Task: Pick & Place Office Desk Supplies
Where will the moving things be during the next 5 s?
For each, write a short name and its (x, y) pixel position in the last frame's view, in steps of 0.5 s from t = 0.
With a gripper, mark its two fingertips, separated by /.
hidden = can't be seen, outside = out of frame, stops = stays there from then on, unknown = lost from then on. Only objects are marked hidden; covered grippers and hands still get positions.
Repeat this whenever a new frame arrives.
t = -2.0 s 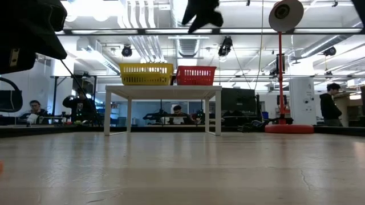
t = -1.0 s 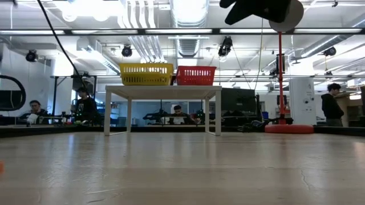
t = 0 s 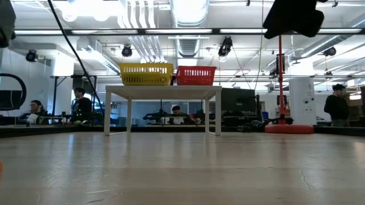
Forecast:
orange-handled scissors: (1, 167) (2, 168) (4, 169) (5, 170) (5, 170) (6, 170) (58, 74) hidden hidden hidden (227, 32)
robot's left gripper: outside outside outside outside outside outside (25, 72)/(25, 72) outside outside outside (133, 17)/outside
robot's right gripper: (265, 28)/(266, 36) (269, 24)/(269, 31) (269, 16)/(267, 25) (281, 11)/(279, 19) (279, 13)/(276, 21) (279, 15)/(277, 22) (274, 7)/(272, 17) outside outside outside (220, 18)/(220, 18)

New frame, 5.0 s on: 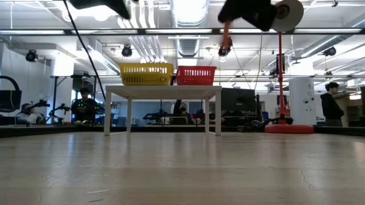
orange-handled scissors: (227, 32) (197, 40) (190, 67) hidden hidden hidden hidden hidden hidden hidden hidden
robot's left gripper: (133, 17)/outside (110, 4)/outside (91, 6)/outside (90, 15)/(93, 7) (91, 15)/(93, 6) (92, 13)/(94, 4) (94, 11)/(96, 2) (94, 11)/(96, 1) (99, 5)/outside (102, 7)/outside (103, 6)/outside
robot's right gripper: (220, 18)/(220, 18) (192, 36)/(192, 36) (184, 63)/(184, 63) (188, 67)/(194, 70) (196, 48)/(206, 54) outside/(192, 10) outside outside outside (319, 14)/(319, 14) (301, 40)/(301, 40)

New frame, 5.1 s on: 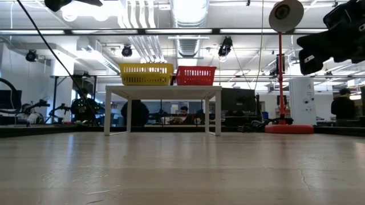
robot's left gripper: (103, 6)/outside outside outside (122, 9)/(122, 6) outside (83, 35)/(82, 33) (79, 38)/(77, 37) (90, 50)/(90, 50) stops

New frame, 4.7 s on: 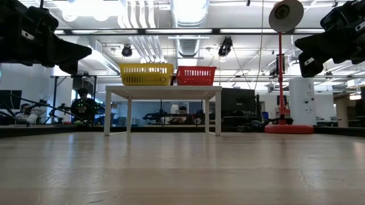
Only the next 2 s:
robot's right gripper: (295, 45)/(295, 45) (292, 48)/(292, 48) (289, 50)/(289, 50) stops

